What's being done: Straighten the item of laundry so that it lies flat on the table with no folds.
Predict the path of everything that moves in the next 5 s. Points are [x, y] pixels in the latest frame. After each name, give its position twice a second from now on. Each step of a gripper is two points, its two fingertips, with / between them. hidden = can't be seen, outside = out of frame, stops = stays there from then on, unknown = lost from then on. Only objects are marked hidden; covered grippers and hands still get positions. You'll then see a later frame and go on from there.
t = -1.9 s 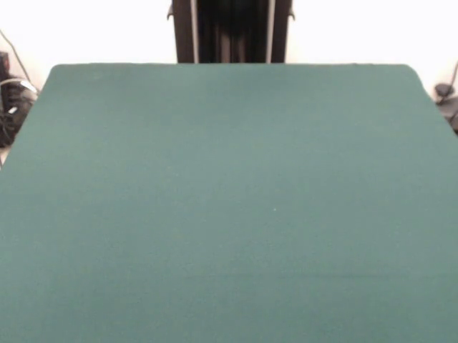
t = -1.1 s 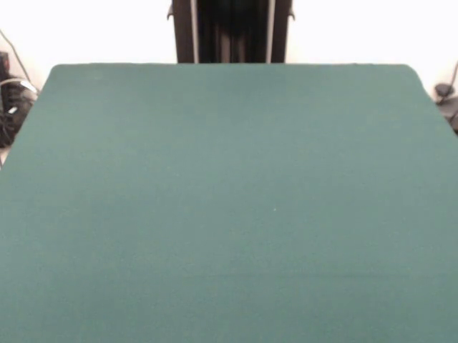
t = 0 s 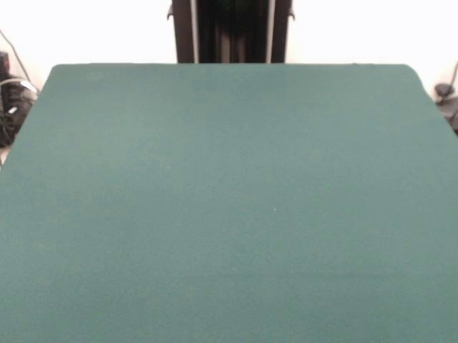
blue denim jeans: hidden hidden hidden hidden hidden hidden [2, 153] [3, 151] [4, 146] [4, 139] [7, 112]

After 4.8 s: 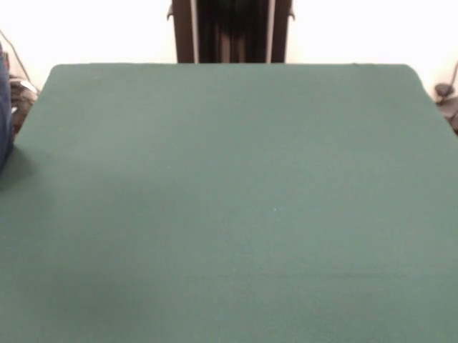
blue denim jeans: [5, 117] [10, 98] [16, 91] [25, 94] [35, 96] [46, 101] [57, 126] [64, 136] [72, 141] [77, 142] [84, 141]
black and red gripper: outside outside outside outside outside [37, 14]/[34, 9] [74, 49]/[72, 43] [92, 59]/[89, 52] [123, 65]/[119, 57] [141, 61]/[137, 53] [160, 60]/[155, 52]

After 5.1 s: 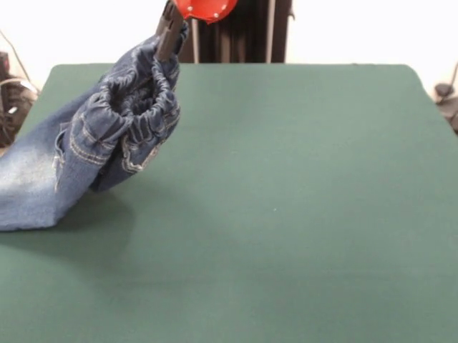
blue denim jeans: [85, 141] [100, 153] [115, 156] [124, 157] [138, 158] [150, 164] [159, 170] [168, 178] [181, 186] [194, 194] [204, 217]
black and red gripper: [162, 60]/[157, 52] [200, 77]/[195, 69] [230, 87]/[224, 78] [249, 89]/[244, 80] [274, 93]/[268, 84] [292, 108]/[287, 99] [307, 121]/[302, 113] [326, 132]/[321, 123] [353, 141]/[348, 132] [381, 149]/[373, 131] [436, 156]/[415, 130]

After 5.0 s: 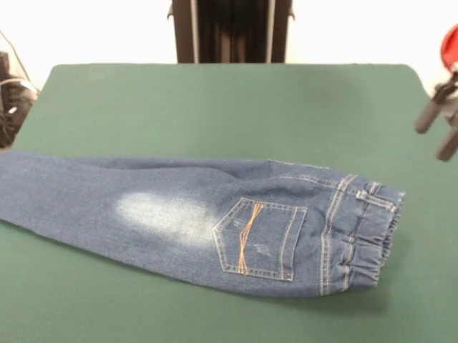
black and red gripper: [442, 157]/[419, 130] [457, 99]/[436, 77] outside outside outside outside outside [282, 7]/[268, 4] [215, 25]/[197, 26] [173, 34]/[150, 37] [187, 44]/[170, 50]

